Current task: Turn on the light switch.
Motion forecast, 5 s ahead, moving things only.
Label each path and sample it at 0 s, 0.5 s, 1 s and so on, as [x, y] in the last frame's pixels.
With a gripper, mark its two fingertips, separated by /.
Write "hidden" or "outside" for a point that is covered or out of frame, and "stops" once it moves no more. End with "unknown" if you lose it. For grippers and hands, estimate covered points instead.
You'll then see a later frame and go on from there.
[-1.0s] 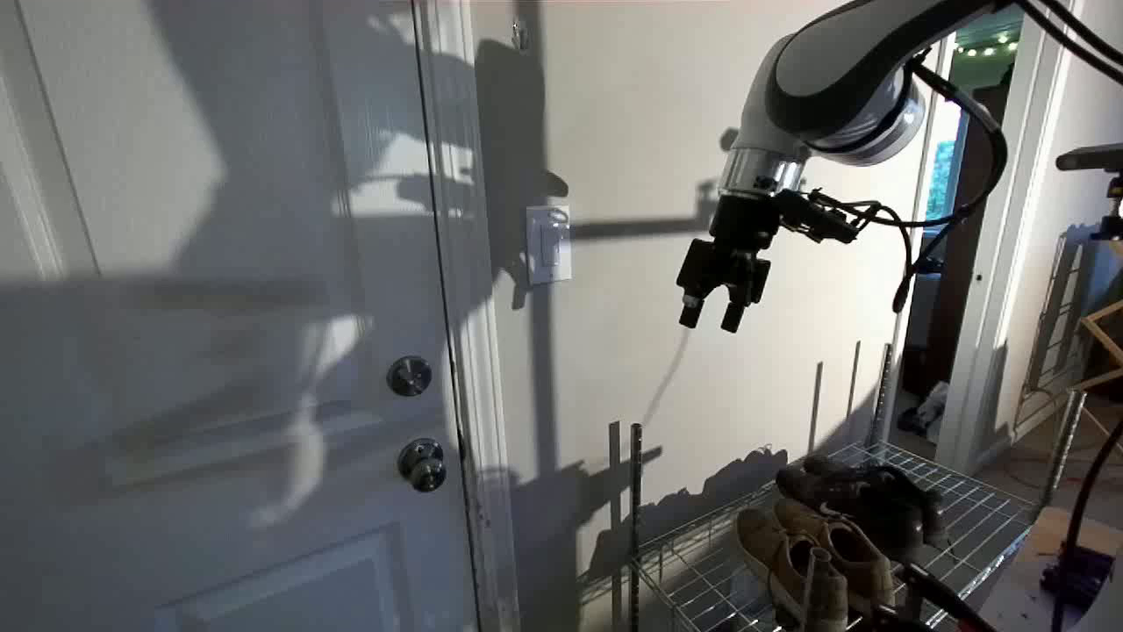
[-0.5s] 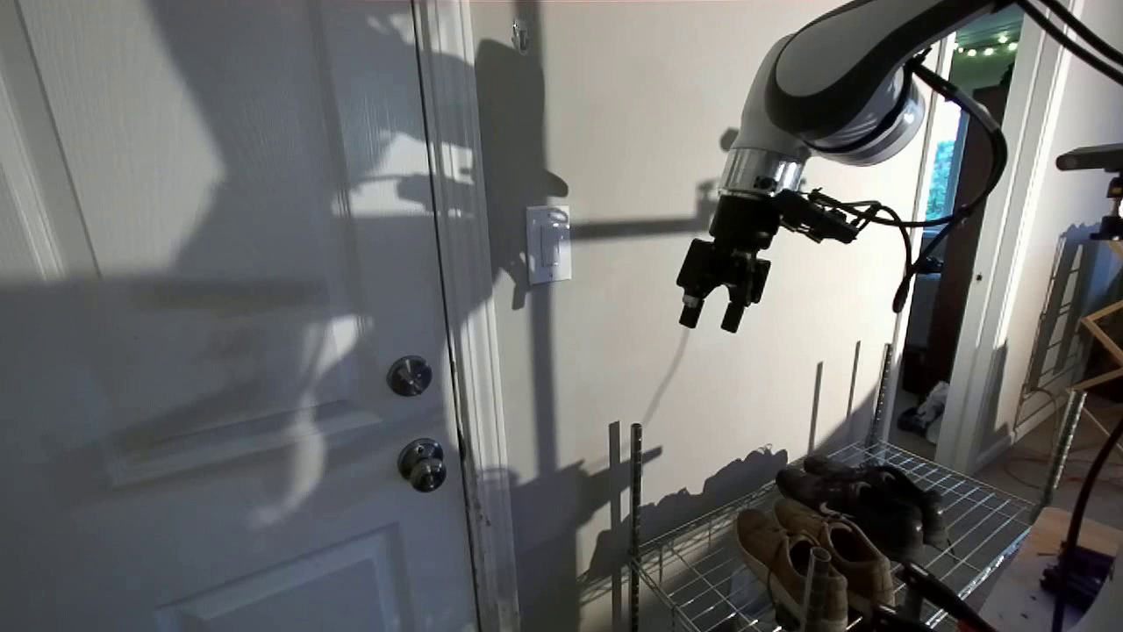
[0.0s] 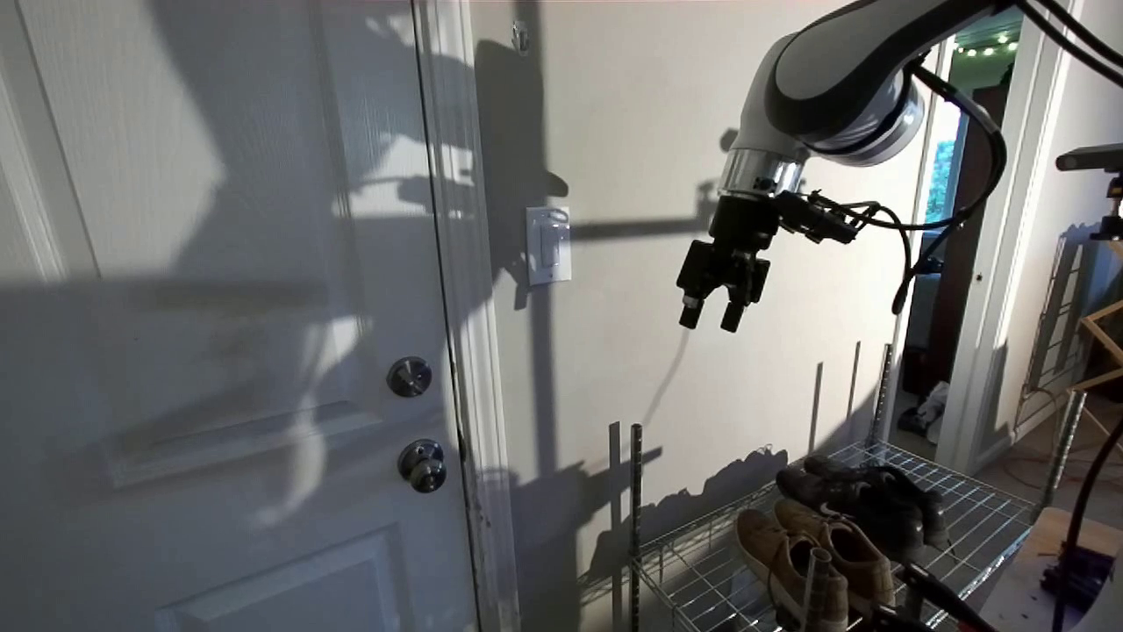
gripper: [728, 330]/[689, 327] [710, 323]/[676, 328] [686, 313]/[654, 322] [671, 298]/[640, 308] [647, 293]/[627, 301] [618, 290]/[614, 292] [594, 276]/[592, 277] [578, 257]/[576, 258] [572, 244]/[570, 245] [564, 238]/[562, 239] [564, 232]/[562, 233]

